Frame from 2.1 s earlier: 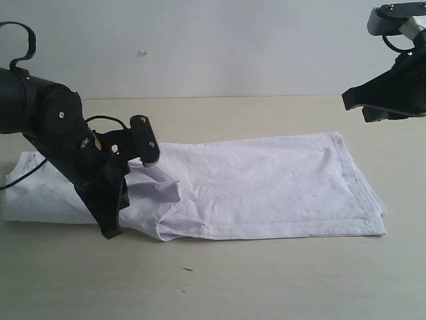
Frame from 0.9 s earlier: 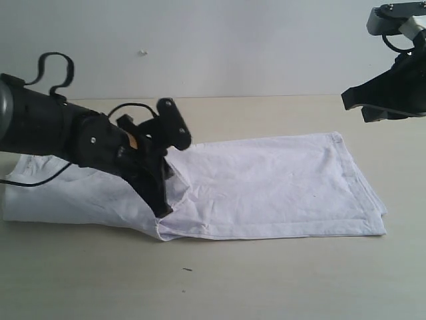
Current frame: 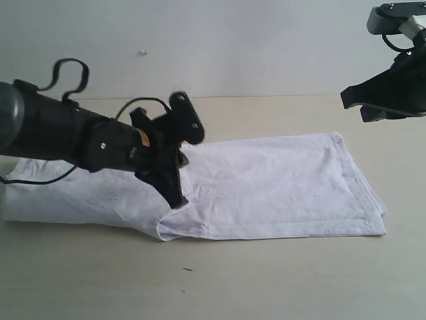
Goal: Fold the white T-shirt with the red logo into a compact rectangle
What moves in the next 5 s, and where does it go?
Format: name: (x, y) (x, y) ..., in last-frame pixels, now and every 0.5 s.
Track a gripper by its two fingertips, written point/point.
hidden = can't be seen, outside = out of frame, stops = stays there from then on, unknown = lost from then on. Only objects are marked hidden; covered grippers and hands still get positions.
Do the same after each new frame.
robot's left gripper: (184, 164)/(184, 164) (121, 173)/(122, 173) (115, 177)/(115, 177) (55, 186)/(80, 201) (48, 187)/(74, 200) (40, 195)/(66, 206) (41, 226)/(49, 231) (15, 195)/(52, 210) (26, 193)/(61, 207) (44, 204)/(73, 216) (39, 227)/(44, 230)

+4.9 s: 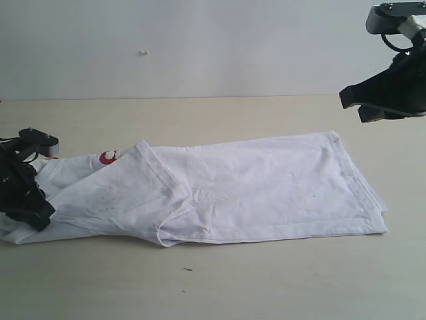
white T-shirt with red logo: (198, 191) (194, 194) (186, 200) (185, 202) (185, 202) (184, 203) (181, 206) (176, 210) stops
robot's left gripper: (39, 222)/(48, 227) (31, 229)/(34, 231) (14, 236)/(16, 239) outside (21, 206)/(45, 233) (34, 235)/(39, 241) (19, 258)/(20, 259) (16, 227)/(30, 252) (71, 243)/(71, 243) (62, 240)/(62, 240) (64, 173)/(64, 174)
robot's right gripper: (359, 117)/(360, 117) (358, 117)/(359, 117) (359, 120)/(359, 120) (359, 121)/(359, 121) (358, 120)/(358, 120) (358, 120)/(358, 120) (356, 120)/(356, 120) (356, 120)/(356, 120) (347, 141)/(347, 141) (337, 182)/(337, 182) (335, 192)/(335, 192)

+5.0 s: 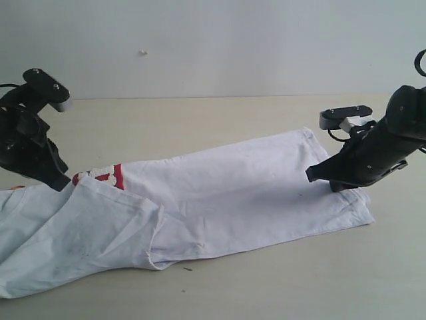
white T-shirt with red logo: (176, 210) (186, 220) (189, 227) (190, 229) (190, 229) (190, 229) (191, 229) (196, 225) (207, 213) (253, 221) (266, 233)
robot's left gripper: (64, 173)/(64, 174) (60, 149)/(60, 150) (33, 148)/(34, 148) outside/(4, 162) outside outside/(9, 198) outside/(14, 204) (8, 210)/(14, 208) (87, 112)/(91, 111) (245, 120)/(255, 119) (232, 129)/(274, 129)
robot's right gripper: (335, 192)/(335, 192) (355, 219)/(355, 219) (346, 247)/(347, 247) (383, 229)/(383, 228) (364, 217)/(364, 217) (352, 206)/(352, 206) (347, 204)/(347, 204) (339, 180)/(340, 180) (337, 142)/(337, 142) (336, 74)/(349, 72) (333, 116)/(357, 112)

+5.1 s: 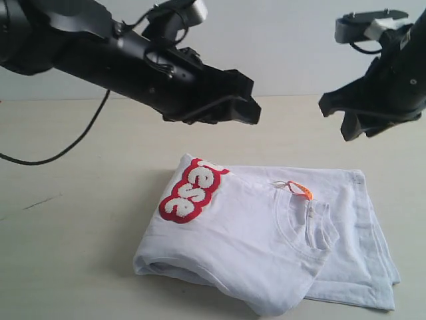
white T-shirt with red logo: (266, 235) (266, 235) (260, 234) (253, 234) (296, 220) (339, 210) (370, 216) (373, 220) (339, 213) (280, 214) (261, 219)
robot's left gripper: (221, 119)/(262, 119) (160, 98)/(198, 99) (136, 86)/(172, 90) (129, 90)/(165, 94) (129, 88)/(165, 92) (129, 88)/(165, 92) (130, 90)/(166, 93) (131, 91)/(167, 94) (126, 54)/(144, 54) (116, 38)/(134, 38) (108, 48)/(127, 51)
robot's right gripper: (339, 137)/(363, 134) (311, 201)/(341, 201) (299, 209)/(326, 210) (296, 211)/(302, 212) (312, 135)/(316, 135) (397, 129)/(402, 127) outside (333, 172)/(334, 172) (270, 192)/(270, 191) (185, 212)/(186, 212) (220, 163)/(248, 153)

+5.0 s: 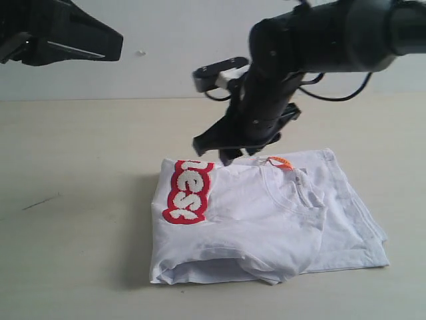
white T-shirt with red logo: (261, 219) (261, 219) (261, 219) (261, 219) (272, 215) (299, 206) (334, 196) (389, 187) (396, 192) (378, 191) (302, 192)
robot's left gripper: (108, 48)/(127, 51) (109, 59)/(127, 62) stops
robot's right gripper: (220, 163)/(248, 153) (300, 190)/(330, 187) (288, 205)/(316, 203) (286, 192)/(313, 188) (292, 200)/(308, 197) (299, 179)/(302, 178) (408, 110)/(412, 108) outside outside (339, 191)/(340, 191) (245, 193)/(245, 193)

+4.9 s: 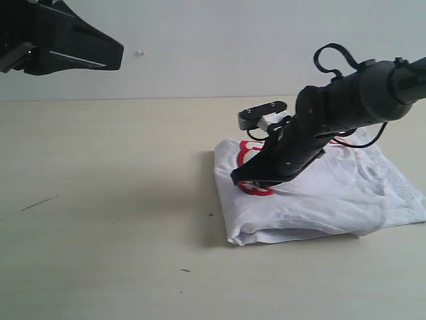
white T-shirt with red logo: (314, 188) (254, 207) (242, 209) (237, 209) (216, 210) (214, 210) (214, 210) (214, 209) (226, 203) (273, 189) (346, 173)
robot's left gripper: (108, 58)/(127, 60) (109, 60)/(127, 63) (109, 65)/(127, 68) (108, 68)/(109, 68) stops
robot's right gripper: (260, 190)/(261, 190) (200, 204)/(201, 204) (187, 192)/(199, 188) (258, 221)/(259, 221) (207, 251)/(207, 251) (254, 203)/(284, 192) (260, 204)/(288, 200) (261, 203)/(289, 199) (274, 175)/(278, 174) (347, 101)/(351, 98) (411, 84)/(414, 80)

